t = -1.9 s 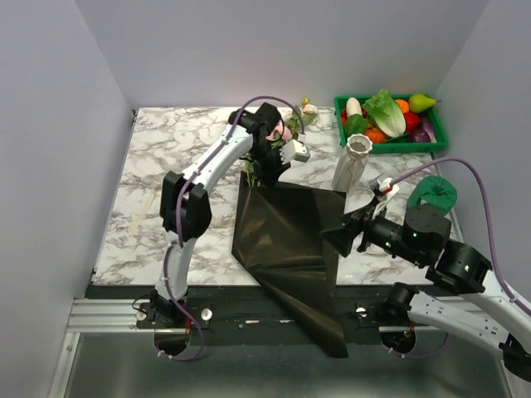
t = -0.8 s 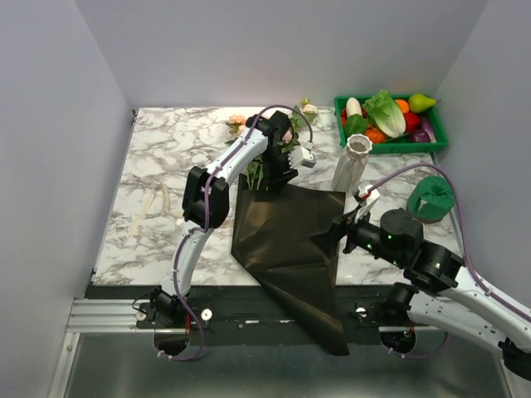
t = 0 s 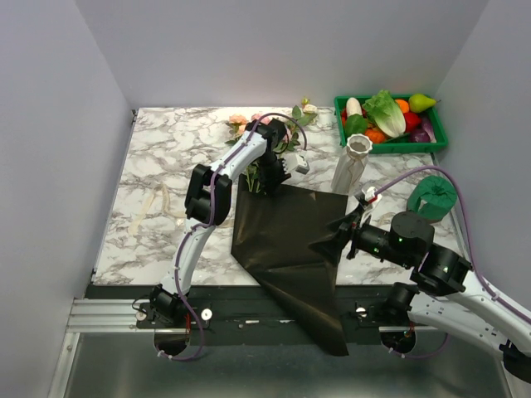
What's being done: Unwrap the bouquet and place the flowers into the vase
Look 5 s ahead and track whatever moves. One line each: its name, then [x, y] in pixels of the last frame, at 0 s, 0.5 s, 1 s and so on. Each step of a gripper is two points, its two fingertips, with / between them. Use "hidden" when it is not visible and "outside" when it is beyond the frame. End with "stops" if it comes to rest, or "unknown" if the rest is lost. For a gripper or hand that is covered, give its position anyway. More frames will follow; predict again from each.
robot's left gripper: [270, 195]/[270, 196] [272, 191]/[273, 198] [273, 190]/[274, 202] [272, 199]/[272, 202] [273, 197]/[273, 197] [268, 202]/[268, 202] [266, 199]/[266, 199] [265, 200]/[265, 200] [265, 200]/[265, 200] [267, 191]/[266, 197] [237, 136]/[251, 163]
robot's right gripper: [309, 244]/[324, 226] [307, 245]/[321, 226] [305, 246]/[318, 228] [305, 246]/[318, 227] [305, 240]/[321, 222] [310, 230]/[331, 213] [296, 238]/[314, 218] [291, 227]/[308, 207] [290, 215]/[301, 203] [294, 206]/[294, 206] [279, 215]/[279, 215]

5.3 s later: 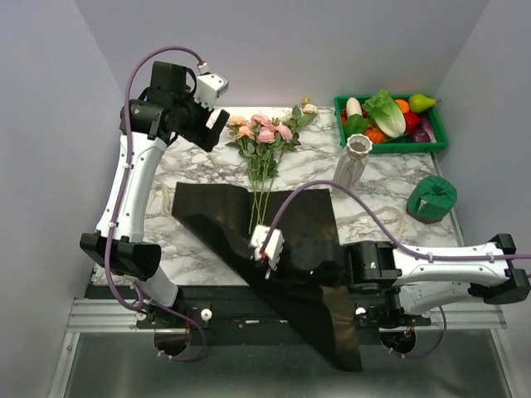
black wrapping paper: [279, 256] [270, 264] [264, 273] [262, 277] stops
pink rose stem: [268, 171] [268, 171] [268, 171] [268, 171] [268, 171] [268, 171] [268, 171] [271, 173] [279, 134] [360, 67] [384, 58]
pink rose stem: [258, 163] [258, 163] [258, 163] [258, 163] [258, 163] [258, 163] [258, 163] [251, 164] [246, 165] stops
peach rose stem: [248, 163] [248, 163] [248, 163] [248, 163] [248, 163] [248, 163] [248, 163] [241, 165] [236, 166] stops
robot's left gripper: [192, 123]/[217, 141] [182, 133]/[210, 150] [182, 152]/[207, 170] [186, 179]/[209, 196] [182, 185]/[205, 202] [179, 181]/[203, 198] stops
robot's right gripper: [257, 263]/[257, 263] [232, 312]/[238, 289] [225, 304]/[235, 275] [271, 210]/[282, 206] [256, 183]/[269, 180] [256, 180]/[266, 178] [262, 186]/[270, 185] [265, 183]/[266, 183] [273, 144]/[274, 144] [348, 73]/[349, 73] [398, 65]/[399, 65]

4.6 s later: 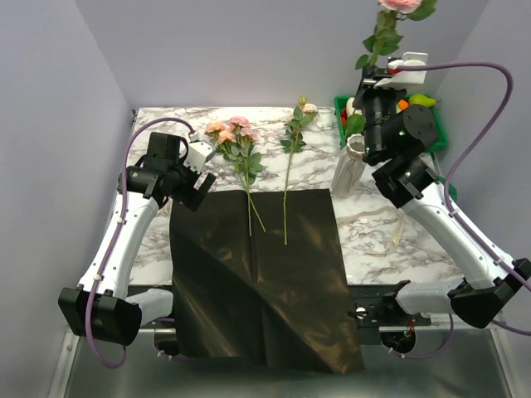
pink rose stem: [380, 54] [385, 59] [390, 64] [379, 97] [371, 118] [373, 118] [377, 121] stops
cream rose stem: [292, 158] [292, 158] [292, 158] [292, 158] [292, 158] [292, 158] [292, 158] [292, 158] [292, 158] [289, 153] [283, 130]
robot's right gripper: [368, 63]/[370, 63] [397, 68]/[398, 68] [387, 73]/[388, 73] [358, 103]/[383, 104] [319, 146]/[343, 139] [273, 170]/[295, 163] [269, 176]/[289, 172] [276, 172]/[294, 170] [281, 177]/[292, 177] [284, 178]/[284, 178] [287, 180]/[287, 180]

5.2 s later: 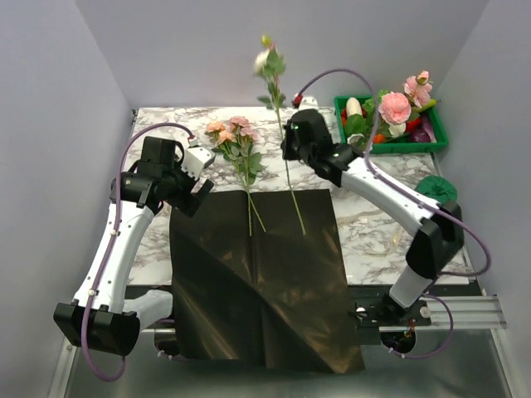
cream rose stem: [280, 121] [337, 63] [402, 46] [382, 69] [362, 93] [342, 116] [339, 119] [336, 123] stops
robot's right gripper: [284, 145]/[284, 145] [344, 65]/[344, 65] [394, 49]/[394, 49] [375, 59]/[375, 59] [362, 79]/[362, 79] [344, 114]/[363, 117] [317, 159]/[338, 162] [299, 217]/[319, 218] [243, 208]/[260, 202] [236, 172]/[250, 169] [248, 181]/[259, 179]

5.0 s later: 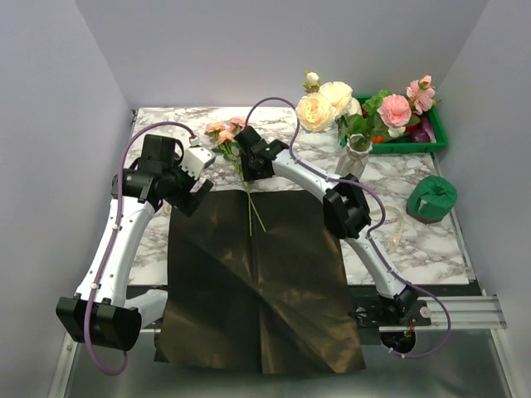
pink rose stem: [246, 165] [246, 166] [246, 167] [255, 167] [250, 175] [259, 151] [355, 98] [417, 63] [428, 56] [396, 58] [382, 68]
peach rose stem: [236, 166] [236, 166] [236, 166] [249, 173] [255, 176] stops
robot's left gripper: [173, 185]/[197, 205] [172, 188]/[196, 207] [171, 189]/[194, 208] [170, 188]/[194, 207] [169, 184]/[193, 203] [154, 170]/[184, 183] [156, 171]/[186, 181] [159, 171]/[188, 181] [162, 170]/[191, 181] stops
robot's right gripper: [248, 181]/[259, 179] [247, 182]/[258, 180] [246, 182]/[252, 181] [258, 187]/[258, 187] [261, 176]/[261, 176] [272, 179]/[272, 179] [307, 164]/[307, 164] [430, 91]/[430, 91] [414, 71]/[414, 71] [382, 73]/[382, 73] [374, 75]/[374, 75]

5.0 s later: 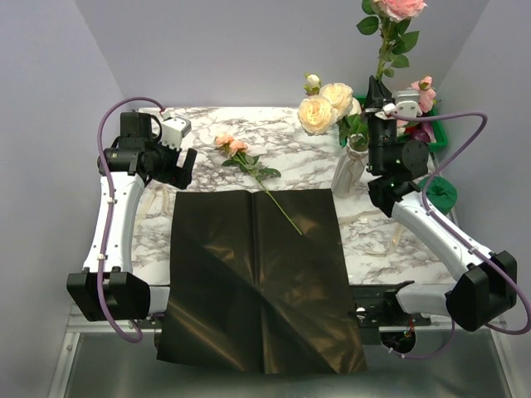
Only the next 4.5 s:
pink rose stem: [382, 68] [371, 83] [362, 115] [361, 123] stops
peach rose stem: [256, 176] [256, 176] [256, 176] [256, 176] [256, 176] [256, 176] [256, 176] [256, 176] [255, 175] [248, 161]
robot's right gripper: [374, 75]/[374, 75] [361, 100]/[362, 100] [361, 128]/[388, 127] [315, 190]/[337, 180] [259, 210]/[275, 196] [252, 198]/[266, 188] [249, 191]/[262, 183] [254, 185]/[266, 179] [257, 188]/[263, 185] [257, 184]/[257, 184]

